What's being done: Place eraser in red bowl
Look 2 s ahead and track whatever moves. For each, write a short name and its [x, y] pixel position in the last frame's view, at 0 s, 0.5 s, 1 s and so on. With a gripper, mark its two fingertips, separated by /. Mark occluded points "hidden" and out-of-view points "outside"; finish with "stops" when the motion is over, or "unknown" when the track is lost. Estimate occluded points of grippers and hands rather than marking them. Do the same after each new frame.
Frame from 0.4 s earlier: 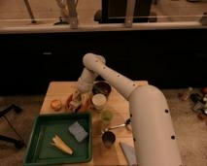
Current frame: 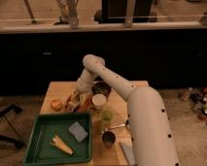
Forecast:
robot's right gripper: [75, 104]/[74, 103] [74, 104]/[73, 103] [73, 104]/[73, 103] [74, 105]/[71, 102] [80, 108]/[69, 97]

